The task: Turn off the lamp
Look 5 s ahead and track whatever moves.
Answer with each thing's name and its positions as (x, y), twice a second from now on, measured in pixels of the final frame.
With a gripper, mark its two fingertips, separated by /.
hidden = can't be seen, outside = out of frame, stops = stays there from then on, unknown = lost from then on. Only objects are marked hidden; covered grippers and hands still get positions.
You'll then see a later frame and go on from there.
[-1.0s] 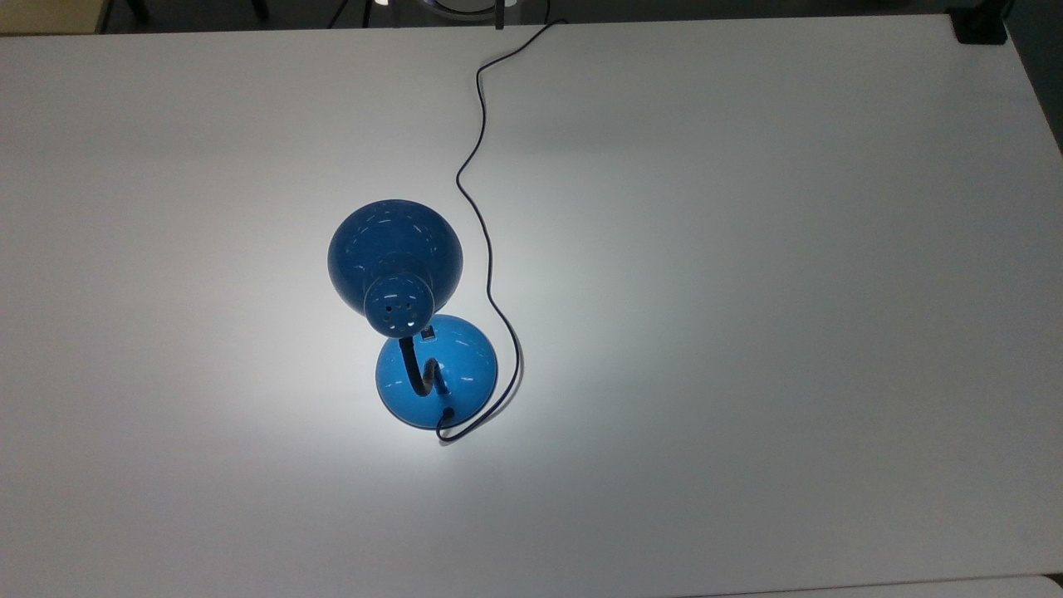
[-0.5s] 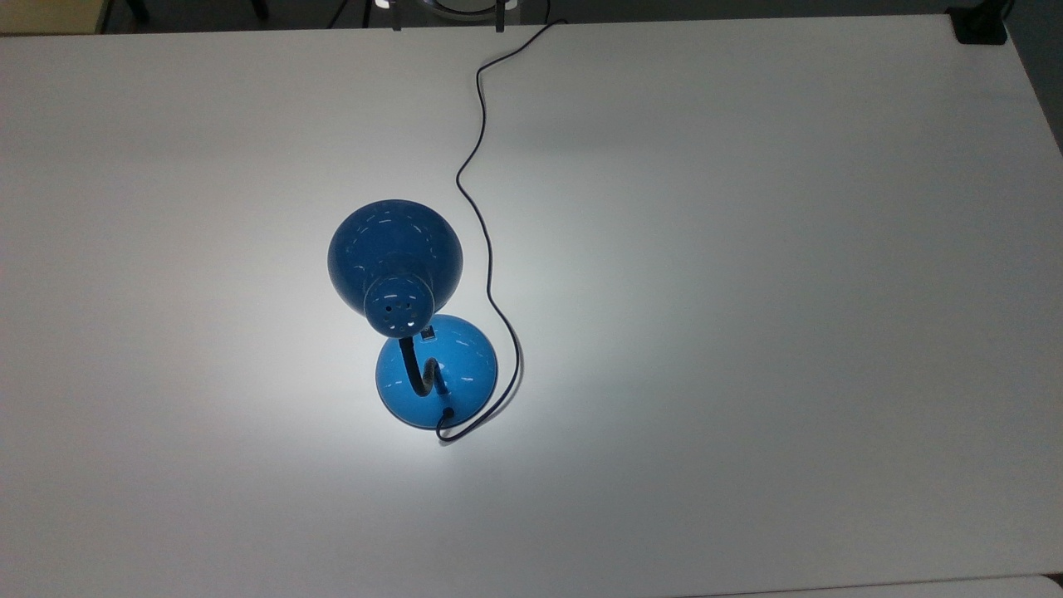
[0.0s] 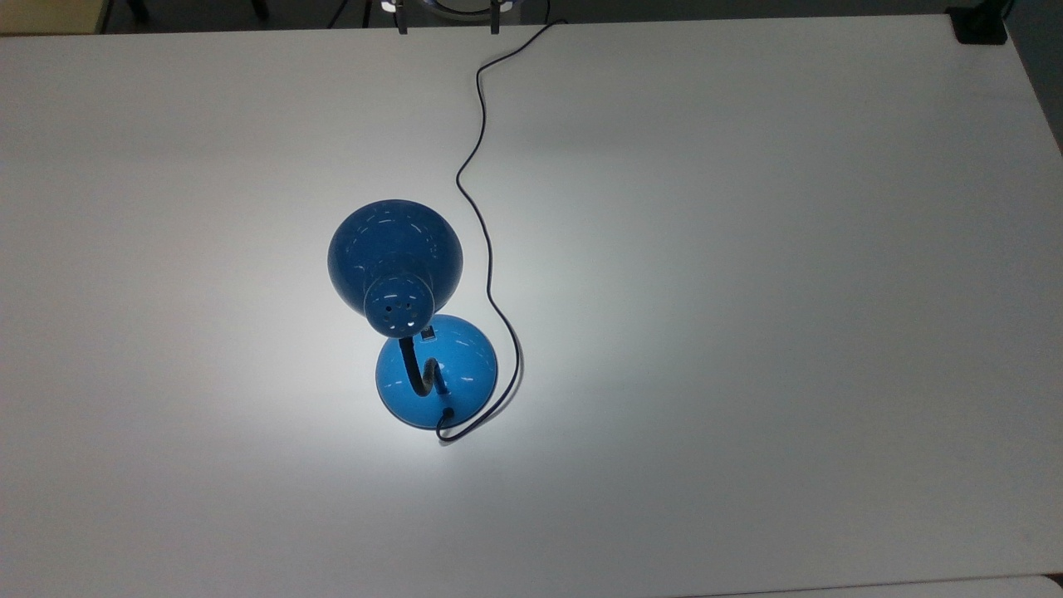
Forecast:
black two-finger robot gripper: (402, 32)/(495, 32) (442, 38)/(457, 38) (438, 77)/(447, 77) (416, 158)/(424, 158) (397, 230)/(406, 230) (394, 288)/(403, 288) (406, 316)/(414, 316) (420, 327)/(428, 327) stops

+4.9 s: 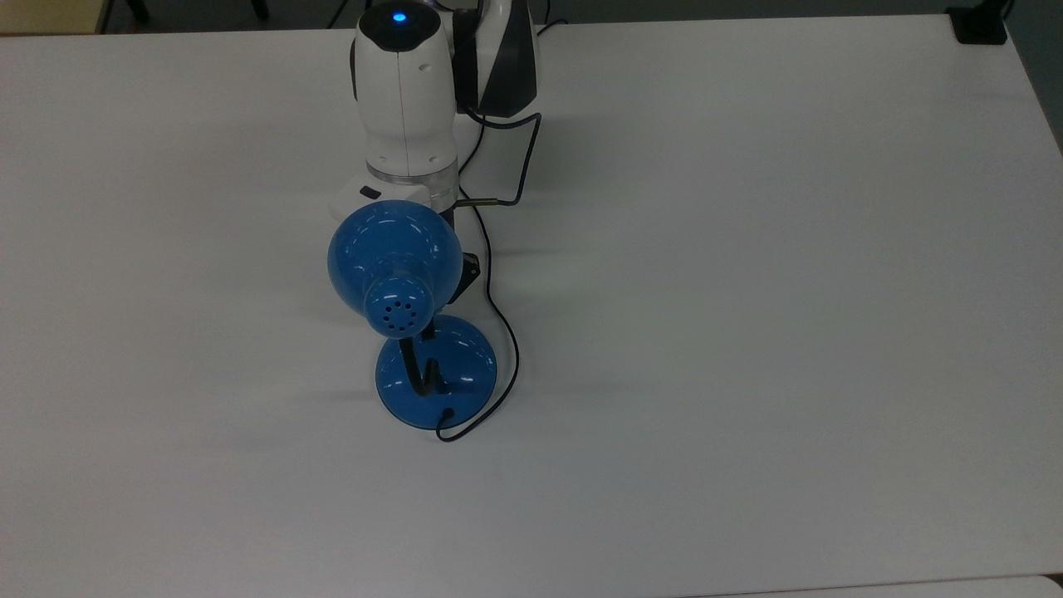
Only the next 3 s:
black two-finger robot gripper: (423, 332)/(432, 332) (416, 318)/(424, 318) (408, 242)/(417, 242) (413, 147)/(421, 147) (422, 96)/(446, 96) (417, 68)/(505, 68) (405, 37)/(507, 40)

